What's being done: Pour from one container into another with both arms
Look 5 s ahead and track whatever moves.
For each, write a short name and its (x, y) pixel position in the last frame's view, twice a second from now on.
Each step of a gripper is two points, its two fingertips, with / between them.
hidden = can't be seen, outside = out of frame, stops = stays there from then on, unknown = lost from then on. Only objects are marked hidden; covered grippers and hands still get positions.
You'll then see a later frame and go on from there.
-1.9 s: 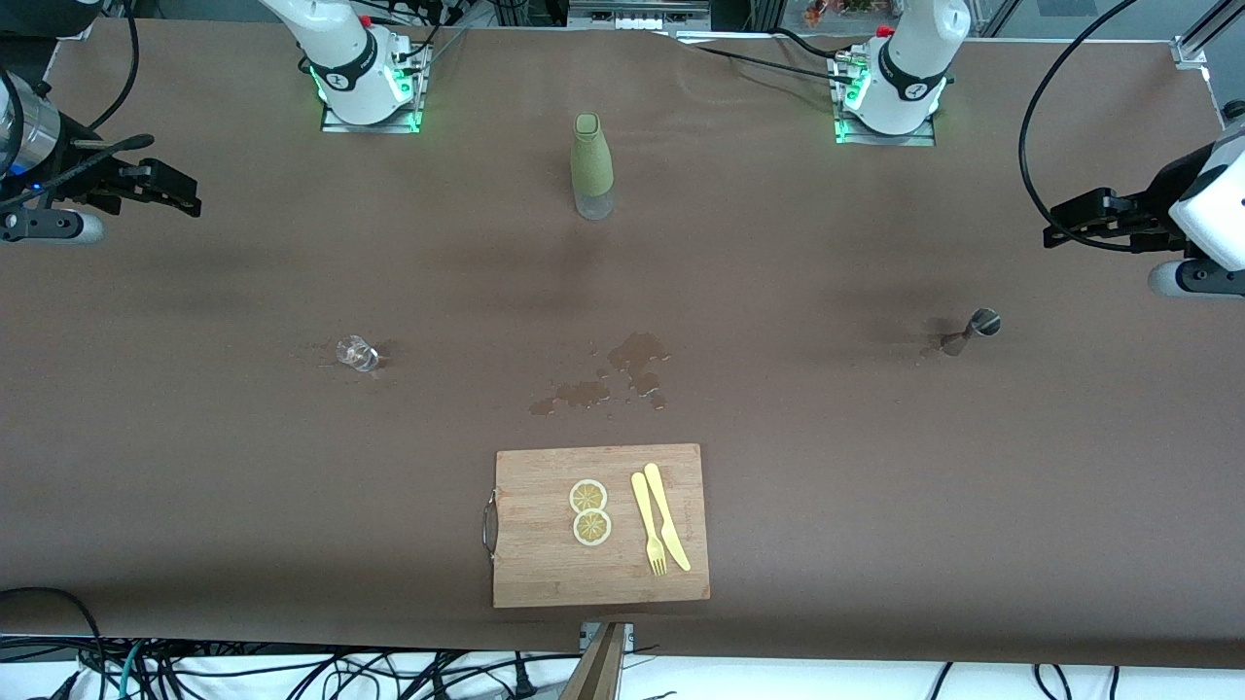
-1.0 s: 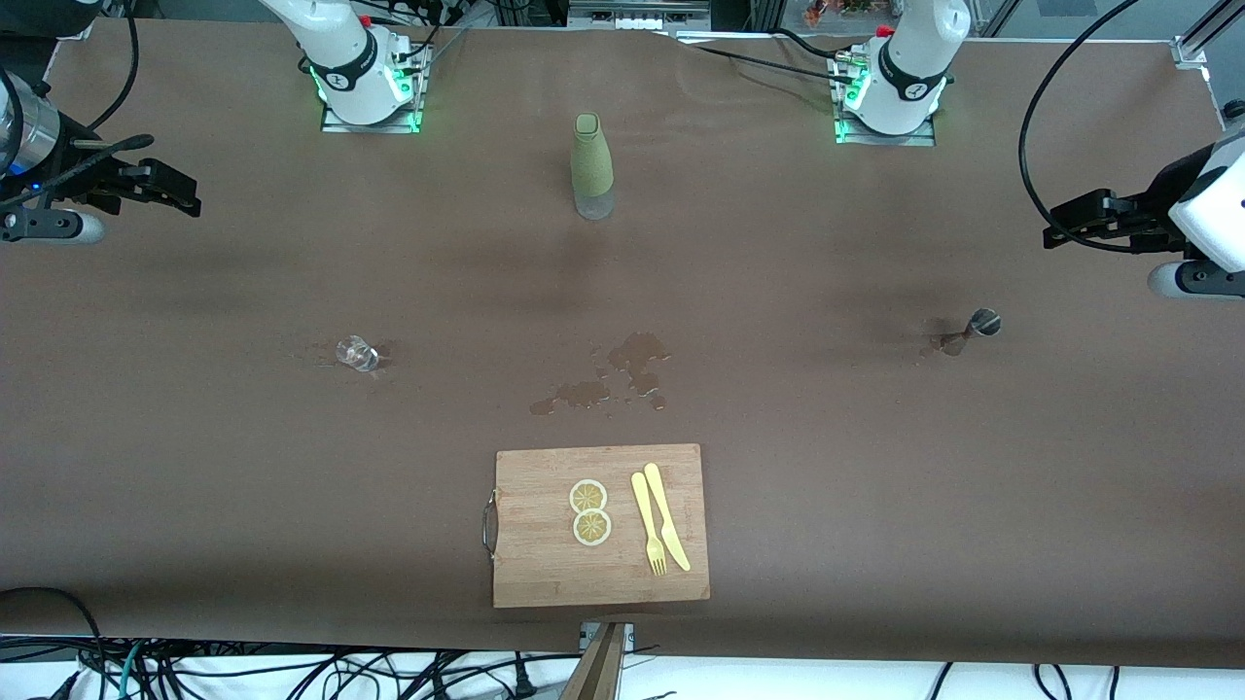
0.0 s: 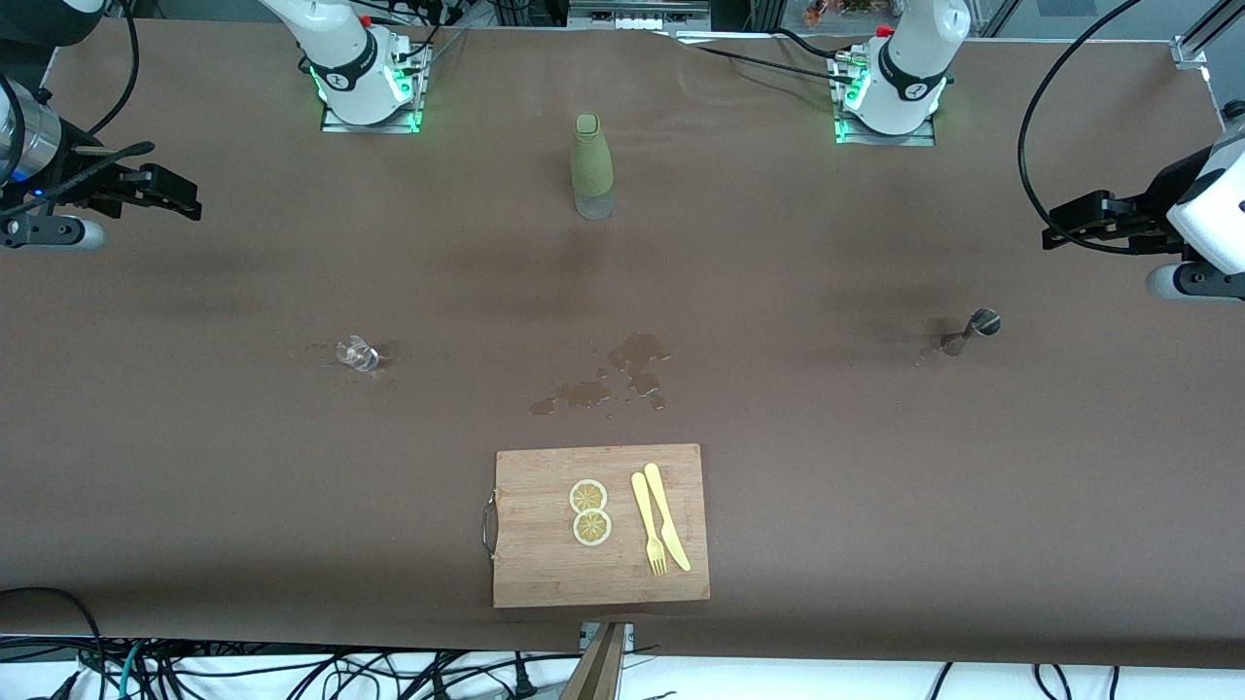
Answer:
robot's left gripper: (1048, 240)/(1127, 244) (1050, 243)/(1129, 247) (1056, 246)/(1135, 249) (1045, 248)/(1124, 252) (1039, 249)/(1118, 254) (1039, 249)/(1118, 254) (1038, 250)/(1117, 255) (1039, 251)/(1118, 256) (1108, 259)/(1177, 265) (1152, 271)/(1193, 301) (1116, 258)/(1117, 307)
robot's right gripper: (120, 211)/(194, 214) (122, 213)/(195, 215) (122, 215)/(196, 218) (119, 217)/(192, 219) (116, 218)/(189, 219) (113, 220)/(185, 221) (119, 225)/(191, 226) (127, 233)/(196, 223) (141, 270)/(189, 230) (170, 314)/(189, 258) (228, 357)/(236, 300)

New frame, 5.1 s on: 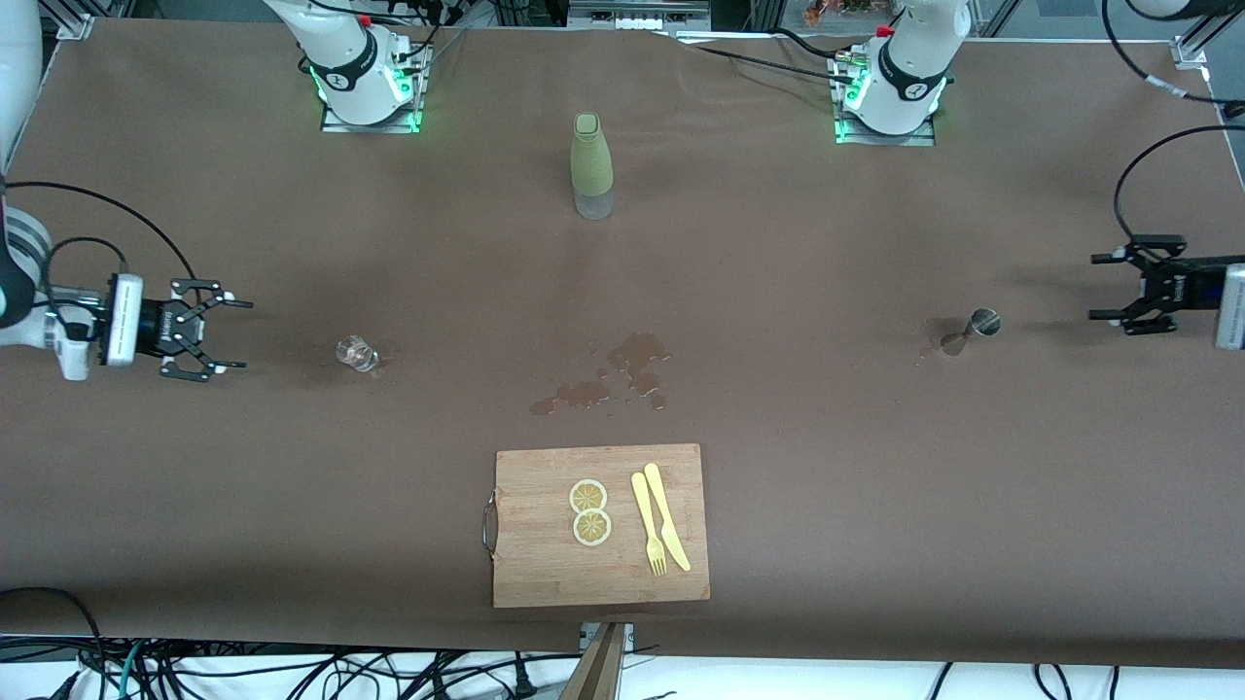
small clear glass: (358, 354) (358, 354) (358, 354) (358, 354) (354, 350) (359, 354) (380, 362) (397, 366) (438, 372) (503, 393) (568, 393)
metal jigger: (971, 332) (971, 332) (971, 332) (971, 332) (971, 332) (971, 332) (969, 332) (960, 336) (896, 363) (781, 387) (690, 381)
robot's left gripper: (1094, 262)/(1092, 312) (1031, 286)/(1032, 338) (999, 312)/(1012, 360) (970, 320)/(979, 368) (960, 321)/(967, 369) (960, 313)/(964, 360) (956, 324)/(958, 345) (951, 331)/(952, 342) (884, 360)/(883, 371) (769, 383)/(768, 394) (682, 376)/(681, 388)
robot's right gripper: (243, 362)/(250, 307) (321, 363)/(321, 314) (354, 377)/(353, 330) (377, 371)/(375, 328) (384, 352)/(383, 343) (386, 348)/(386, 342) (414, 362)/(413, 355) (430, 359)/(429, 352) (476, 369)/(474, 361) (537, 394)/(537, 386) (600, 398)/(601, 390)

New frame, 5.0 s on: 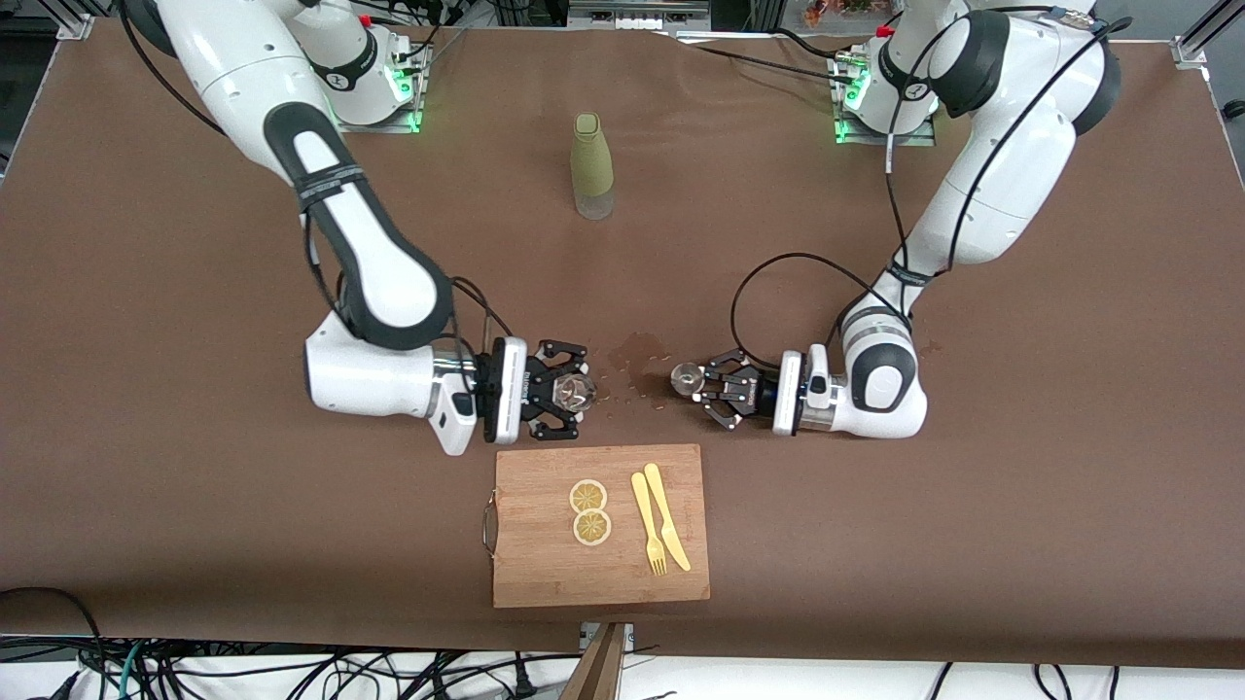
small clear glass: (572, 393) (598, 384) (606, 375) (615, 367) (615, 366) (615, 364) (611, 360) (593, 356) (558, 363) (436, 370) (335, 359)
metal jigger: (685, 381) (650, 379) (634, 376) (627, 373) (624, 372) (621, 372) (621, 371) (621, 373) (650, 387) (772, 392) (890, 371)
robot's left gripper: (679, 376)/(678, 388) (645, 372)/(643, 384) (630, 367)/(628, 378) (621, 365)/(619, 377) (617, 364)/(616, 376) (614, 362)/(612, 374) (614, 363)/(612, 375) (615, 364)/(613, 376) (641, 382)/(640, 394) (761, 388)/(759, 400) (877, 364)/(875, 376)
robot's right gripper: (602, 399)/(603, 390) (620, 393)/(621, 385) (618, 388)/(618, 380) (617, 382)/(618, 374) (609, 383)/(609, 376) (609, 378)/(609, 371) (607, 368)/(607, 361) (599, 360)/(599, 352) (585, 366)/(585, 357) (462, 372)/(461, 364) (368, 355)/(366, 347)

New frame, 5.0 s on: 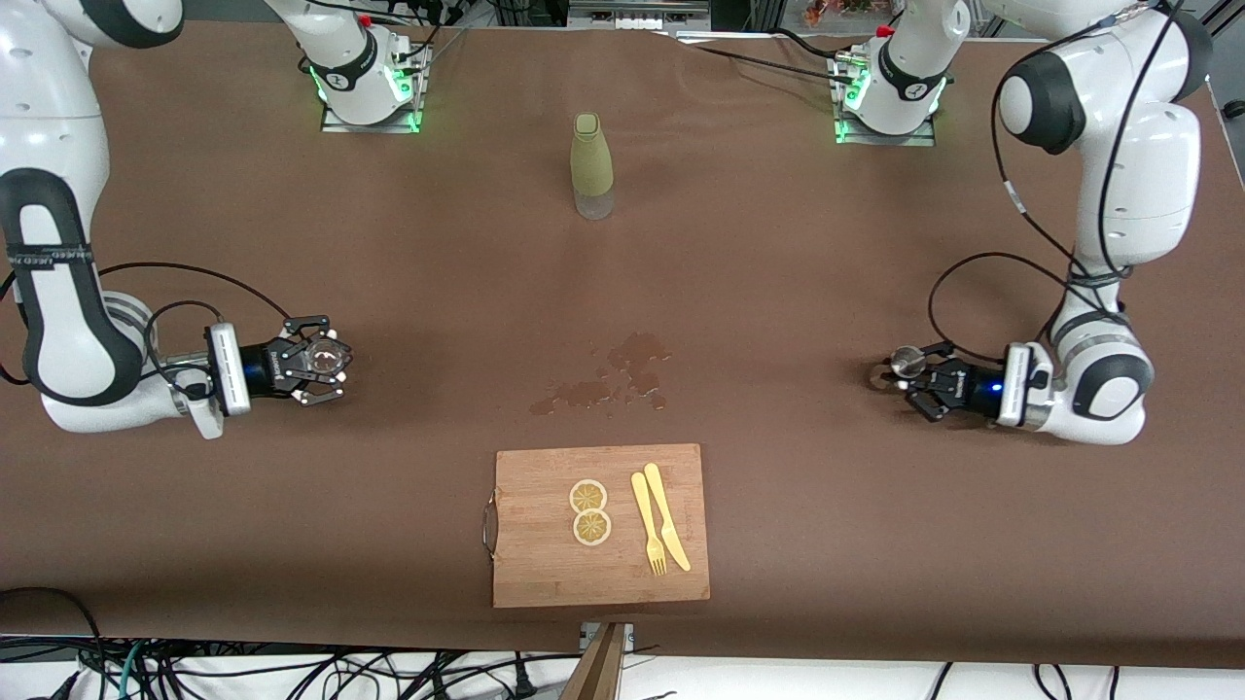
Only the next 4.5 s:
metal jigger: (897, 369) (941, 340) (940, 330) stops
robot's left gripper: (882, 363)/(880, 375) (931, 335)/(929, 345) (926, 327)/(925, 337) (935, 316)/(931, 342) (982, 339)/(976, 389) (1048, 334)/(1053, 377) (1025, 340)/(1057, 365) (1053, 313)/(1105, 345) (1115, 288)/(1191, 315) (1078, 272)/(1157, 286)
robot's right gripper: (364, 354)/(363, 347) (343, 352)/(342, 345) (355, 351)/(353, 338) (333, 367)/(328, 321) (280, 362)/(274, 312) (216, 349)/(212, 296) (156, 315)/(176, 265) (109, 249)/(174, 221) (110, 224)/(181, 238) (89, 242)/(159, 255)

